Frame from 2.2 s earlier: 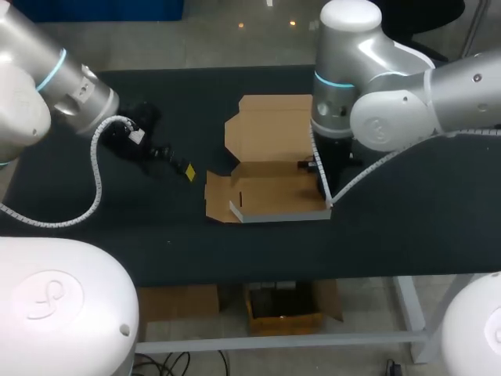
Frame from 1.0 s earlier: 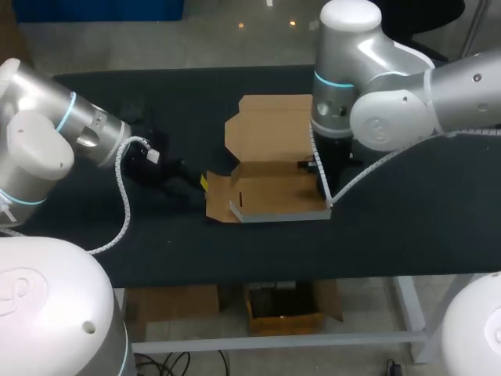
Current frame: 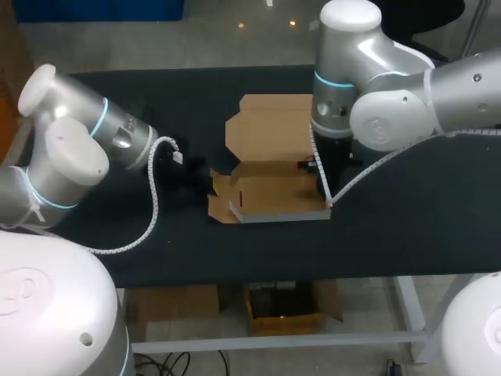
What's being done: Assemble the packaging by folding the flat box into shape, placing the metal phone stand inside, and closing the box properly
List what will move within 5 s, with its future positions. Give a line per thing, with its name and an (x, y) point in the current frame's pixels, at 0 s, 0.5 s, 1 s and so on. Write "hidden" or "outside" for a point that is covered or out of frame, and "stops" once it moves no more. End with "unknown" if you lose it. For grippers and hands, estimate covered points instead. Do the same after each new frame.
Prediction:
robot's left gripper: (212, 190) (223, 183) (235, 178) (215, 178) (191, 183) (198, 191) (213, 188) (229, 187) (238, 188) (244, 190) (244, 188)

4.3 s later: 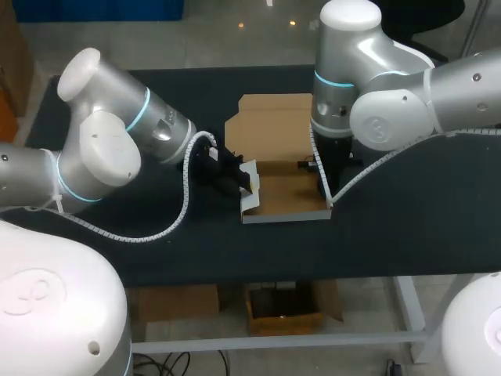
robot's left gripper: (242, 189) (244, 190) (245, 188) (245, 191) (243, 191) (243, 192) (243, 193) (242, 196) (236, 196) (233, 197) (231, 196)
robot's right gripper: (330, 193) (330, 193) (330, 193) (330, 193) (331, 192) (331, 192) (326, 184) (336, 183) (349, 178) (359, 177) (371, 189)

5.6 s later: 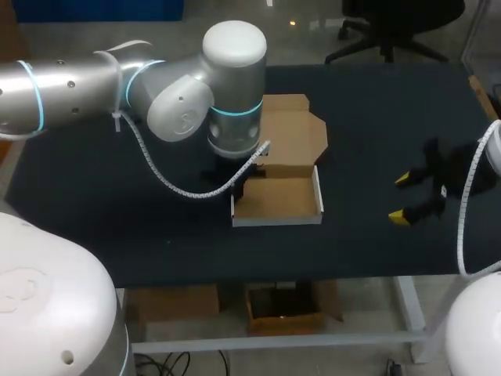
robot's left gripper: (232, 196) (232, 195) (232, 194) (234, 195) (237, 196) (218, 197) (182, 200) (163, 199) (156, 186) (153, 167) (149, 159)
robot's right gripper: (400, 198) (406, 198) (406, 201) (403, 199) (403, 196) (406, 193) (415, 187) (428, 180) (450, 167) (457, 160) (468, 159)

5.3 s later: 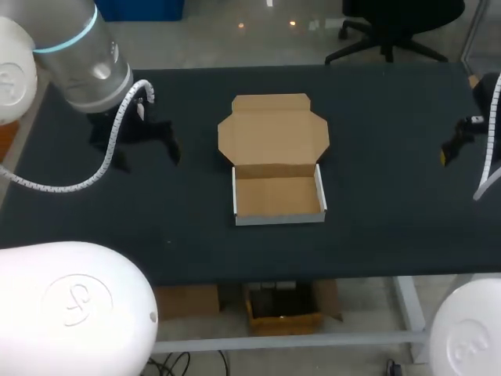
robot's left gripper: (150, 159) (150, 159) (141, 163) (134, 165) (132, 165) (130, 164) (132, 161) (131, 160) (126, 153) (121, 145) (117, 142)

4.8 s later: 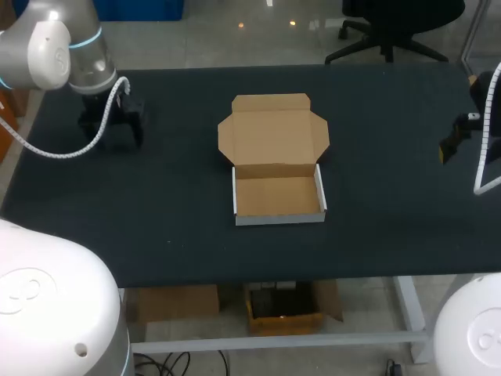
robot's left gripper: (119, 142) (118, 141) (125, 140) (130, 139) (130, 134) (130, 128) (130, 124) (129, 122) (130, 120) stops

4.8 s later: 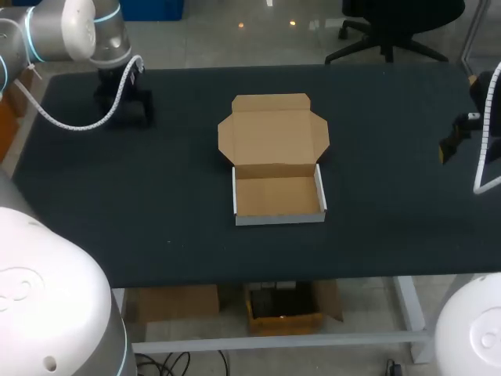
robot's left gripper: (131, 118) (131, 118) (133, 115) (134, 113) (134, 112) (133, 111) (133, 110) (133, 110) (133, 108) (134, 108) (139, 109)

